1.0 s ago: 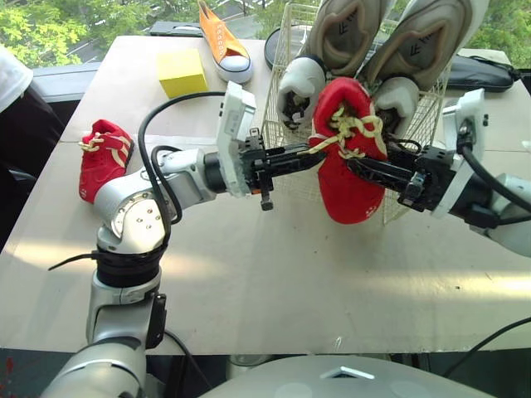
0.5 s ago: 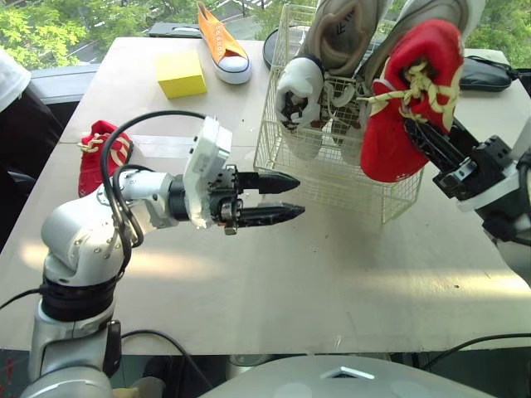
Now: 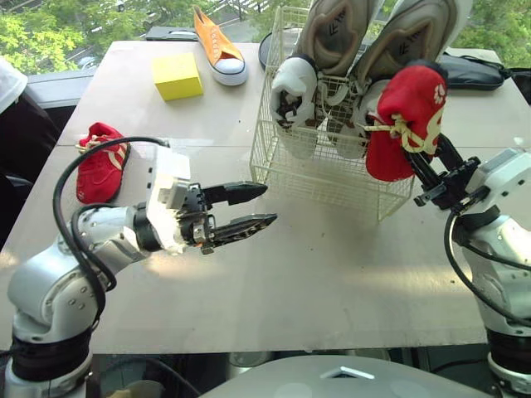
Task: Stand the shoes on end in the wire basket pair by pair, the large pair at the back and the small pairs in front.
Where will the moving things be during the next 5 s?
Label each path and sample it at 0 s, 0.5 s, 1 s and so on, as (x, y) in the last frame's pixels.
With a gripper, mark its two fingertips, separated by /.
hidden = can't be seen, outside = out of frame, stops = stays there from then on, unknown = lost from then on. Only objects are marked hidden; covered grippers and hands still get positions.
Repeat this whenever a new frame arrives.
small red shoe with cream laces: (406, 121) (384, 140) (380, 160) (382, 168) (393, 171) (403, 173) (396, 170) stops
small red shoe with cream laces: (104, 163) (104, 163) (100, 165) (98, 166) (102, 160) (118, 155) (147, 172) (195, 214) (220, 234) (249, 175) (297, 77)
left gripper: (268, 187)/(277, 216) (252, 174)/(264, 201) (229, 165)/(243, 184) (172, 150)/(180, 157) (100, 151)/(103, 153) (91, 157)/(94, 160) (124, 178)/(126, 180) (172, 216)/(175, 219) (206, 232)/(209, 236) (235, 178)/(238, 184) (270, 90)/(275, 98)
right gripper: (402, 144)/(424, 124) (374, 164)/(410, 138) (369, 189)/(413, 156) (378, 240)/(405, 191) (352, 260)/(364, 194) (334, 256)/(346, 185) (335, 253)/(347, 185) (334, 249)/(344, 184) (332, 253)/(343, 189) (344, 249)/(360, 188) (366, 237)/(389, 183)

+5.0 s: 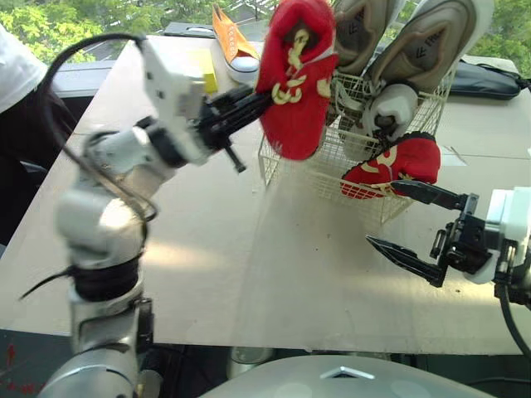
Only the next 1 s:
small red shoe with cream laces: (297, 77) (314, 106) (302, 141)
left gripper: (270, 90)/(275, 98) (286, 105)/(290, 120) (262, 128)/(278, 163)
right gripper: (366, 237)/(389, 183) (368, 242)/(401, 192) (377, 246)/(411, 196)

